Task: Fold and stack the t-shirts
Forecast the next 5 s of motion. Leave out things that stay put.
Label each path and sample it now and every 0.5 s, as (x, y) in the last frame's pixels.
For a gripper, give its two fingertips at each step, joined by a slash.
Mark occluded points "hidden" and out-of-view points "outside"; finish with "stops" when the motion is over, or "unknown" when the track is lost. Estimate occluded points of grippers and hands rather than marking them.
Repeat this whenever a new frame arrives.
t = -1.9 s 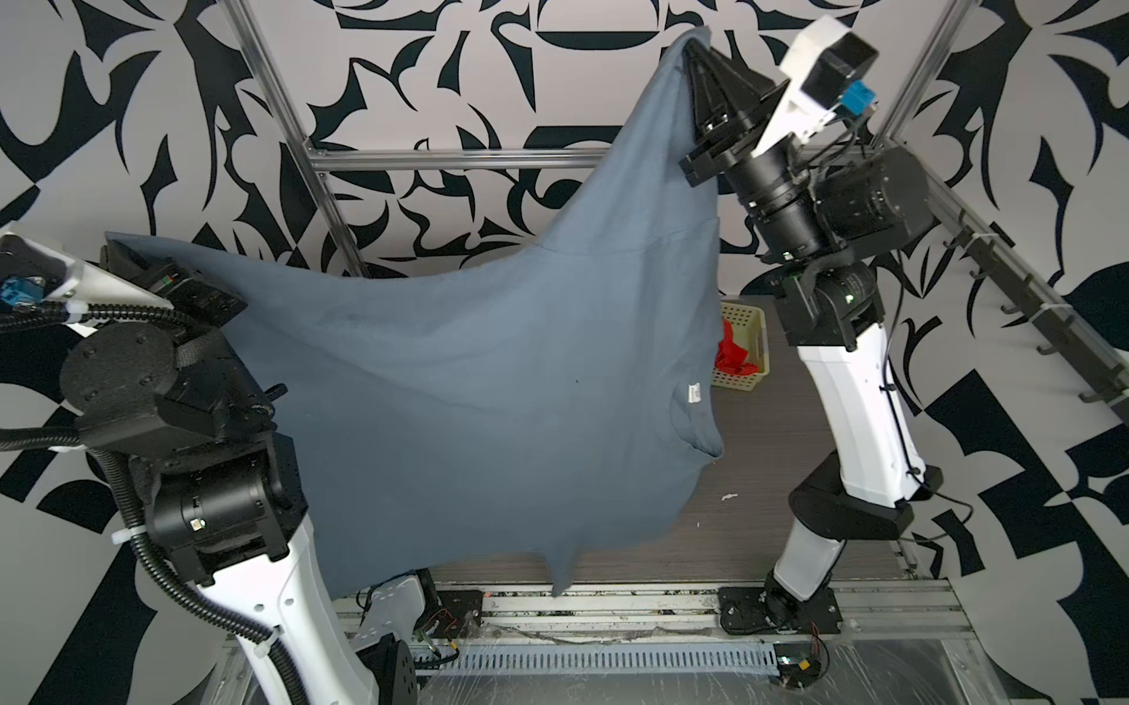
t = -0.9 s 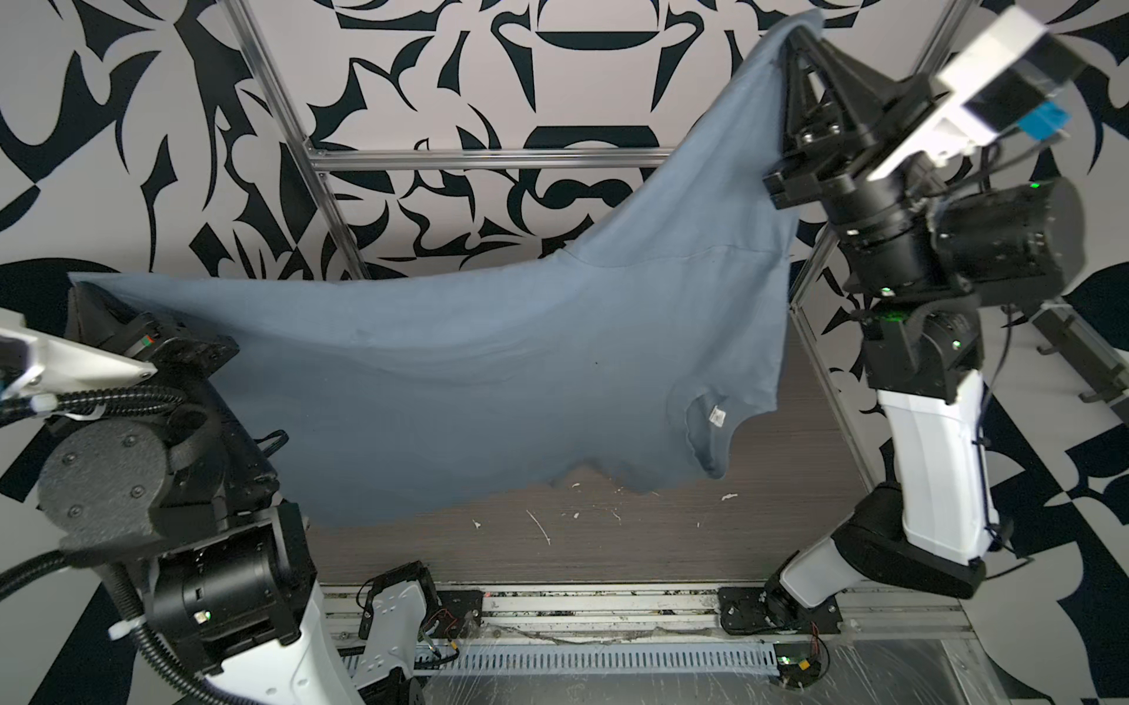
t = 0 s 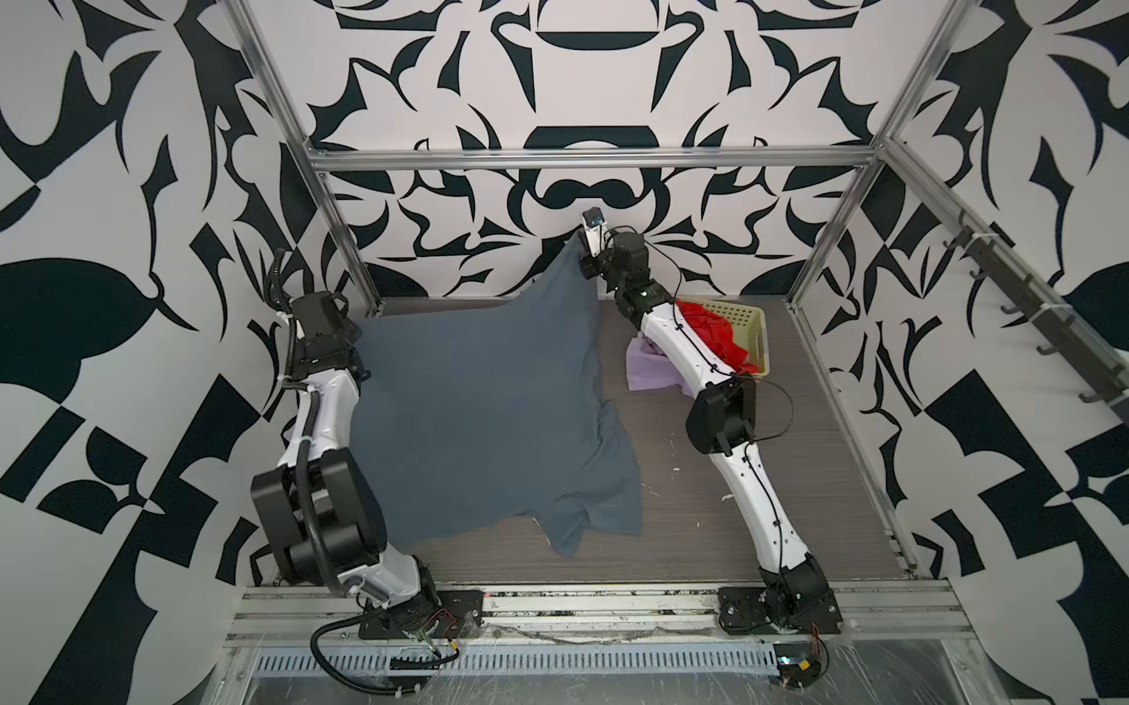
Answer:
grey-blue t-shirt: (489, 412) (483, 402) (489, 432) (487, 432) (486, 425) (485, 418) (485, 419) (485, 427) (485, 437) stops
robot's left gripper: (319, 326)/(320, 326) (331, 324)/(332, 324) (342, 388)/(343, 388) (346, 417)/(347, 417) (325, 359)/(325, 359) (331, 348)/(331, 347) (329, 344)/(329, 344) (334, 376)/(335, 376) (313, 413)/(323, 401) (345, 401)/(356, 387) (453, 362)/(465, 351)
robot's right gripper: (576, 233)/(576, 233) (576, 246)/(576, 246) (584, 319)/(584, 319) (597, 351)/(597, 351) (588, 298)/(588, 298) (581, 285)/(581, 285) (580, 263)/(580, 263) (588, 320)/(588, 320) (599, 347)/(614, 341) (575, 322)/(585, 320) (550, 339)/(557, 337)

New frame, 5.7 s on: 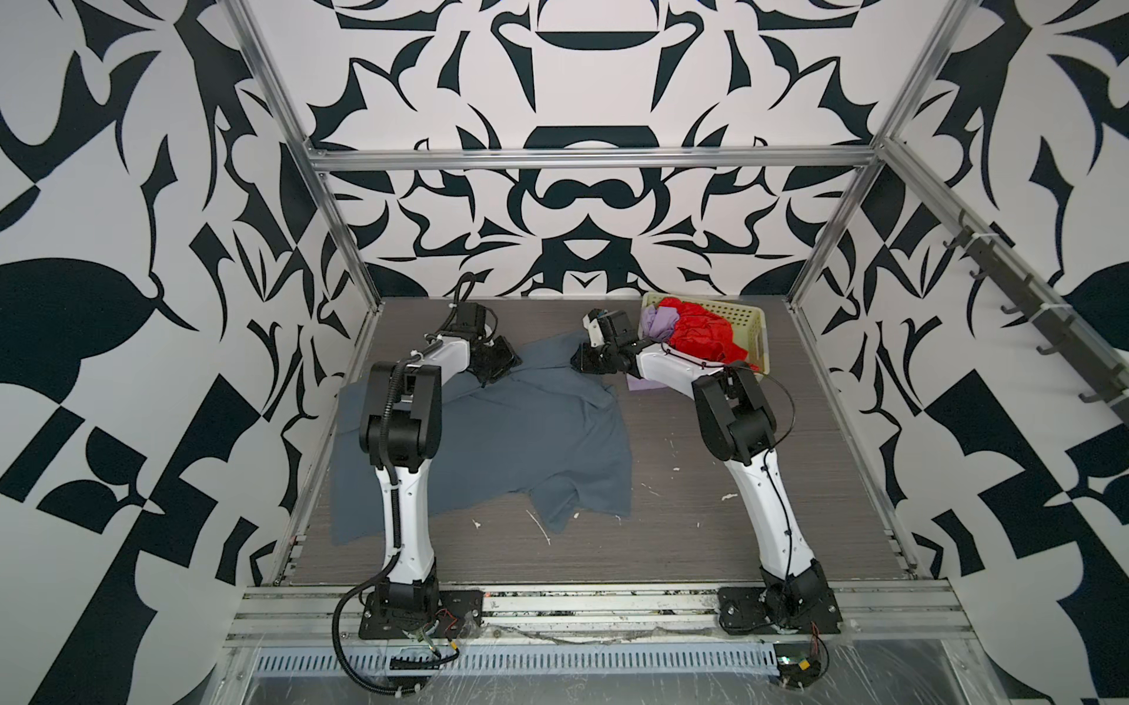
robot's left gripper: (509, 370)/(520, 361) (530, 396)/(540, 388) (524, 356)/(534, 349) (500, 361)/(507, 352) (501, 361)/(508, 352) (499, 362)/(507, 353) (497, 369)/(505, 360) (486, 372)/(493, 363) (446, 372)/(453, 361) (424, 379)/(432, 368) (423, 380)/(430, 369)
robot's right gripper: (571, 361)/(577, 362) (582, 355)/(588, 356) (576, 372)/(581, 373) (561, 420)/(566, 419) (549, 372)/(560, 370) (554, 389)/(565, 387) (550, 393)/(550, 393) (530, 409)/(537, 404) (551, 377)/(565, 371) (550, 386)/(566, 381) (525, 405)/(536, 402)

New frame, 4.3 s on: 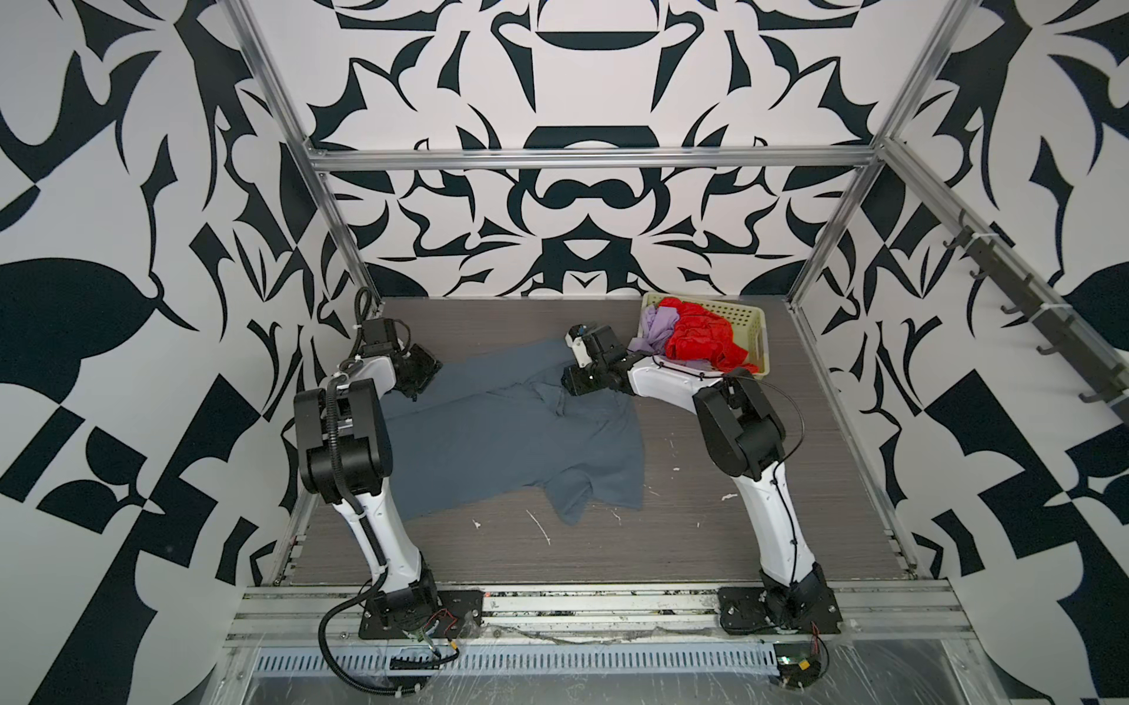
grey-blue t-shirt: (497, 432) (497, 432) (497, 432) (497, 430) (496, 415) (492, 403) stops
robot's left gripper: (432, 375)/(440, 364) (424, 381)/(432, 369) (416, 379)/(424, 367) (404, 385)/(413, 372) (406, 370)/(414, 358) (407, 351)/(415, 338) (361, 386)/(375, 366) (356, 456)/(380, 420) (343, 504)/(357, 469) (349, 492)/(355, 469) (354, 474)/(355, 473)
robot's right gripper: (560, 383)/(576, 378) (542, 391)/(555, 388) (521, 412)/(533, 408) (551, 359)/(563, 357) (547, 343)/(558, 343) (556, 327)/(567, 327) (551, 306)/(567, 303) (589, 389)/(605, 391) (620, 438)/(639, 441) (617, 453)/(637, 458) (609, 461)/(630, 467)

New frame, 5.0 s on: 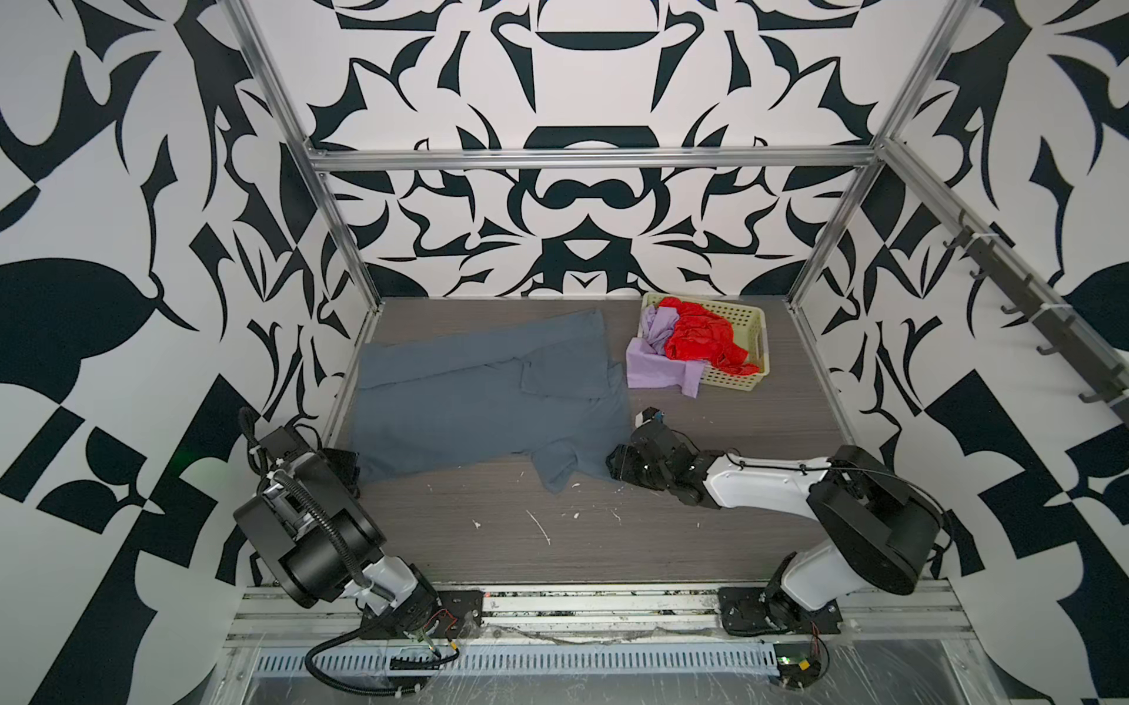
robot's right gripper: (608, 462)/(628, 468) (592, 427)/(592, 427) (560, 368)/(575, 372) (576, 381)/(595, 382) (579, 392)/(579, 392) (505, 398)/(518, 397) (536, 399)/(548, 398) (541, 440)/(557, 434) (524, 420)/(538, 413) (527, 416)/(537, 411) (532, 397)/(544, 393)

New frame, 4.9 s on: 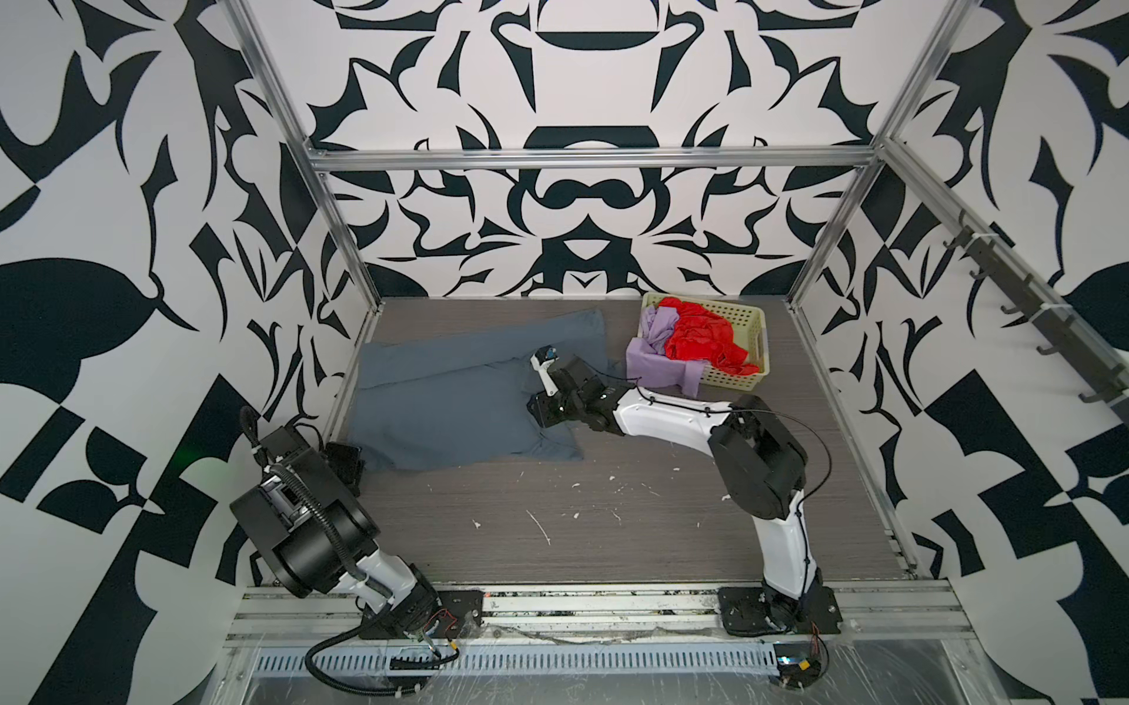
grey-blue t-shirt: (476, 393) (476, 393) (476, 393) (476, 393) (476, 392) (477, 390) (482, 383) (487, 376) stops
robot's left gripper: (362, 463)/(362, 463) (362, 463)/(362, 462) (362, 463)/(363, 462) (363, 463)/(363, 462) (365, 463)/(365, 462) (363, 456)/(363, 455) (343, 430)/(343, 429) (344, 413)/(345, 413) (350, 403)/(350, 403) (346, 396)/(346, 396) (346, 399)/(347, 385)
robot's right gripper: (529, 406)/(543, 401) (534, 408)/(547, 406) (528, 409)/(542, 405) (530, 403)/(530, 403) (536, 373)/(536, 373) (586, 355)/(586, 355) (614, 331)/(614, 331) (605, 309)/(605, 309) (607, 305)/(607, 305) (603, 304)/(603, 304) (598, 300)/(608, 303)

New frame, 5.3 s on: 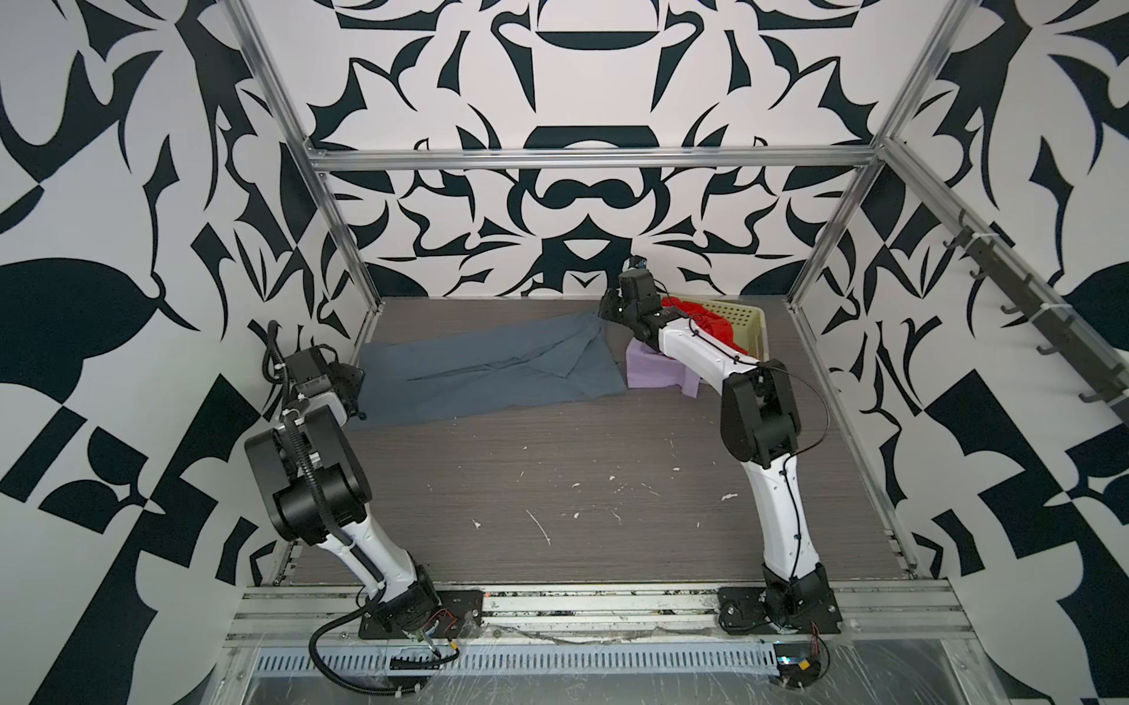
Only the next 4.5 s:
grey-blue t-shirt: (490, 370) (493, 370) (496, 373) (499, 378) (506, 396) (532, 410) (534, 424) (534, 434) stops
robot's left gripper: (351, 386)/(356, 371) (400, 368)/(410, 354) (400, 365)/(411, 352) (405, 393)/(414, 378) (446, 430)/(452, 415) (510, 460)/(519, 445) (534, 481)/(544, 464) (498, 496)/(512, 473) (493, 477)/(511, 457) (503, 479)/(519, 460)
robot's right gripper: (599, 300)/(609, 302) (559, 323)/(568, 325) (563, 349)/(572, 352) (564, 341)/(573, 344) (557, 330)/(565, 334) (542, 331)/(548, 334) (522, 336)/(529, 338) (527, 325)/(535, 326) (549, 330)/(558, 331) (549, 350)/(558, 351)

